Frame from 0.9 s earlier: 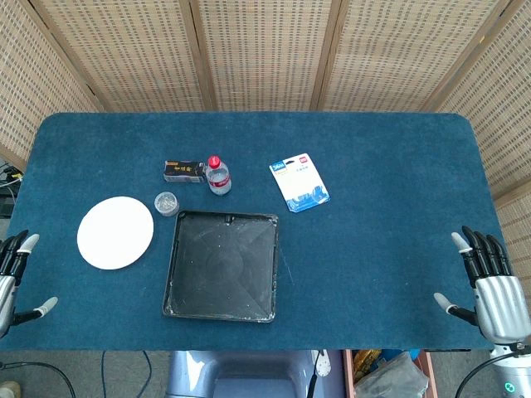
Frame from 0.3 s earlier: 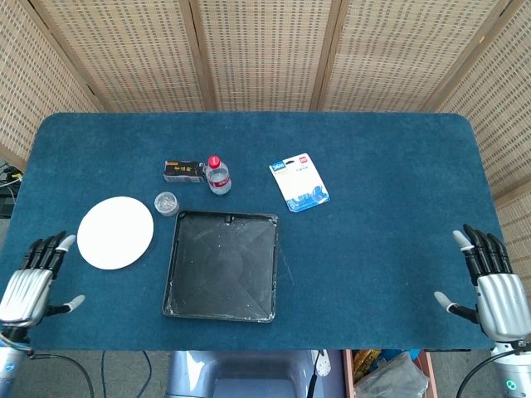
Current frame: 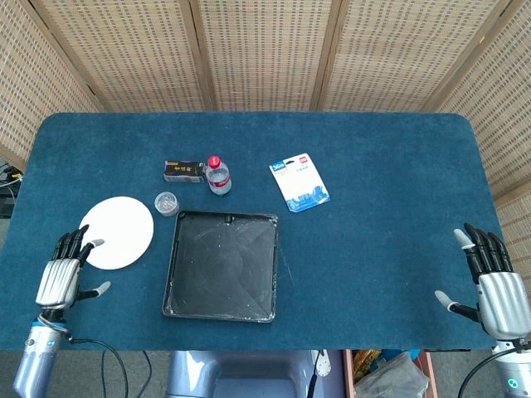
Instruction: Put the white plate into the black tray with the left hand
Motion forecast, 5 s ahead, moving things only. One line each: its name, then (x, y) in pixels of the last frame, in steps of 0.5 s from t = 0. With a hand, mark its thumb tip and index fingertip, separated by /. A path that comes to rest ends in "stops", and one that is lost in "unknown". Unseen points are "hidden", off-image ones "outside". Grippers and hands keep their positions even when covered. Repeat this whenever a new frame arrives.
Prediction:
white round plate: (115, 233) (115, 233) (115, 233) (116, 232) (117, 230) (117, 226) (104, 210) (140, 192) (224, 252) (231, 254) (235, 258)
left robot hand: (109, 284)/(103, 241) (114, 279)/(109, 246) (114, 272)/(109, 245) (114, 269)/(109, 248) (114, 264)/(108, 251) (111, 257)/(109, 250) (90, 231)/(89, 228) (119, 230)/(119, 221) (193, 274)/(196, 269) (203, 276)/(206, 271) (209, 282)/(222, 254)

